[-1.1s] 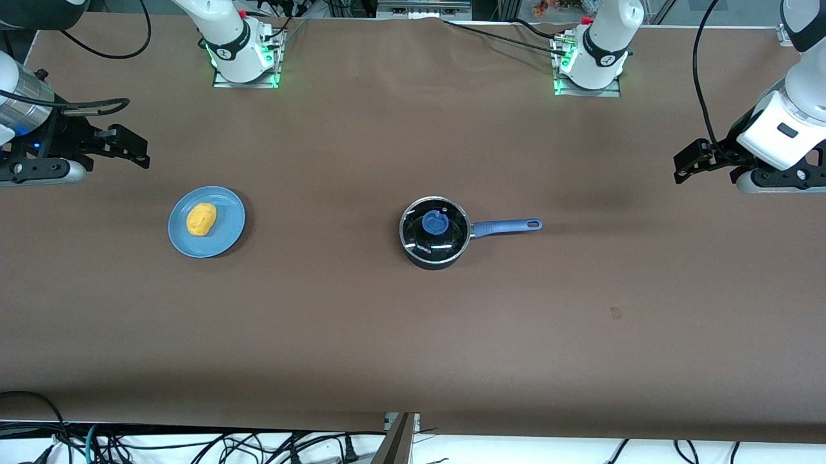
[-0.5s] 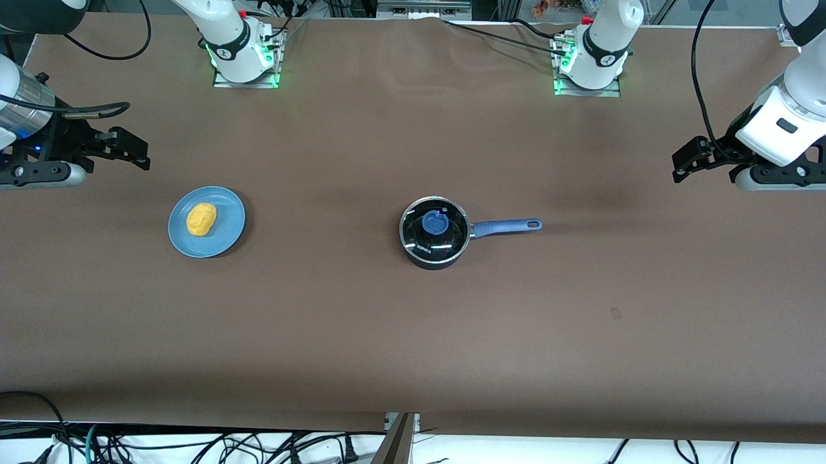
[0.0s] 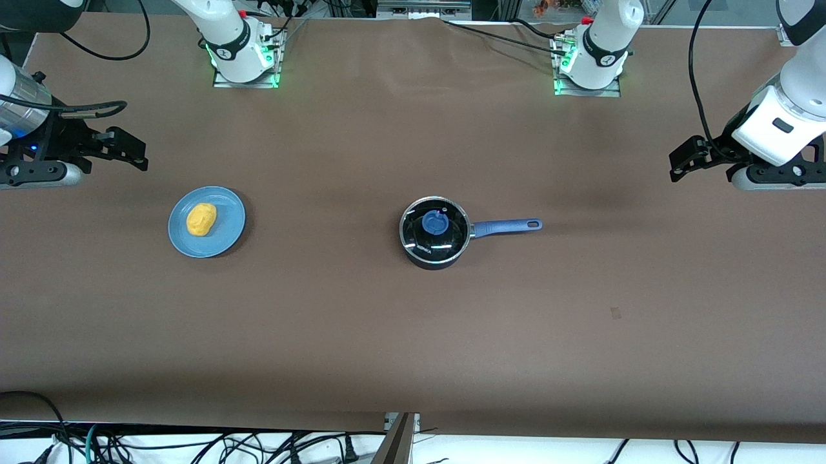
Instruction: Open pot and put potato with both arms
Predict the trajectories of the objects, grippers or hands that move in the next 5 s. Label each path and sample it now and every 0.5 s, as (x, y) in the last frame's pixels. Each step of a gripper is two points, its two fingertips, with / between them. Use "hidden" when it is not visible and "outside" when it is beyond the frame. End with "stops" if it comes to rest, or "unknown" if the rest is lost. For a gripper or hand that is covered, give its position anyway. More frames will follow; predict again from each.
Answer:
robot's left gripper: (673, 177)/(725, 176) (673, 177)/(725, 176) (672, 176)/(724, 175) (683, 180)/(733, 177) (689, 182)/(738, 178) (660, 186)/(705, 182) (536, 197)/(576, 189) (440, 194)/(478, 188) (420, 211)/(456, 205) (420, 225)/(455, 218) (419, 227)/(454, 219)
robot's right gripper: (92, 168)/(143, 166) (91, 169)/(143, 166) (91, 169)/(142, 166) (91, 169)/(143, 166) (92, 169)/(143, 167) (86, 177)/(137, 177) (105, 212)/(149, 214) (148, 233)/(184, 241) (168, 227)/(202, 237) (179, 219)/(211, 228) (186, 218)/(217, 227)

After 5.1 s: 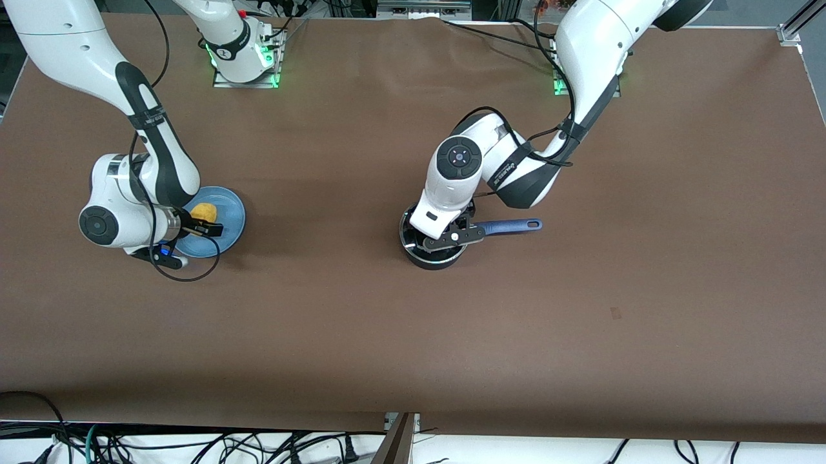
yellow potato: (201, 219) (205, 218) (201, 230) (245, 232) (325, 232) (406, 234) (427, 226) (442, 238) stops
glass lid with blue knob: (434, 229) (434, 229) (432, 232) (449, 232) (519, 234) (597, 235) (609, 250) (610, 260) stops
robot's left gripper: (420, 227)/(454, 220) (422, 229)/(446, 224) (421, 231)/(445, 226) (431, 227)/(458, 223) (510, 232)/(540, 231) (589, 228)/(618, 230) (599, 245)/(623, 247) (605, 259)/(634, 262) (625, 273)/(665, 278) (640, 243)/(690, 251) (676, 201)/(729, 206)
robot's right gripper: (187, 218)/(218, 227) (194, 219)/(213, 225) (190, 232)/(211, 236) (225, 236)/(249, 237) (315, 234)/(338, 238) (398, 236)/(419, 241) (420, 223)/(441, 227) (410, 220)/(443, 226) (347, 241)/(386, 240) (227, 249)/(272, 241) (118, 203)/(170, 197)

